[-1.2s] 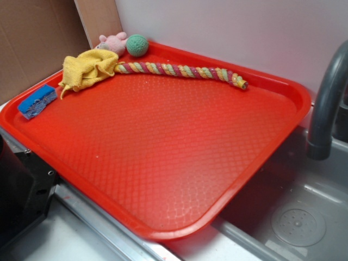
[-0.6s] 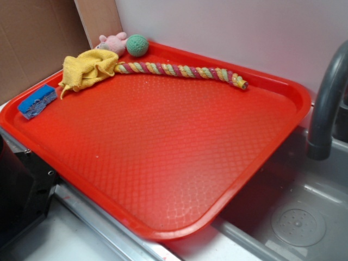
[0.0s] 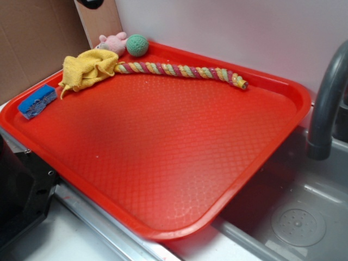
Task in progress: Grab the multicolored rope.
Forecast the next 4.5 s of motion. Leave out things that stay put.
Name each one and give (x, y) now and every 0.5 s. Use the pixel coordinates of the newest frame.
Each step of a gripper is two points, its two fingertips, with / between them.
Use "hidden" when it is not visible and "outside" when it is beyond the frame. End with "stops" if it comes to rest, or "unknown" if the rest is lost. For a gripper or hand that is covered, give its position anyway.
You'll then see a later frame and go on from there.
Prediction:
multicolored twisted rope: (167, 70) (167, 70) (167, 70) (167, 70) (167, 70) (167, 70) (168, 66) (165, 48) (143, 10) (129, 3)
yellow cloth: (88, 69) (88, 69) (88, 69) (88, 69) (88, 69) (88, 69) (87, 70) (86, 74) (89, 76) (89, 76)
black robot gripper: (92, 8)/(97, 1) (94, 10)/(99, 2) (121, 35)/(125, 19) (133, 53)/(136, 36) (145, 71)/(147, 53) (155, 85)/(156, 67) (155, 78)/(156, 66) (144, 56)/(145, 46) (117, 14)/(120, 7) outside

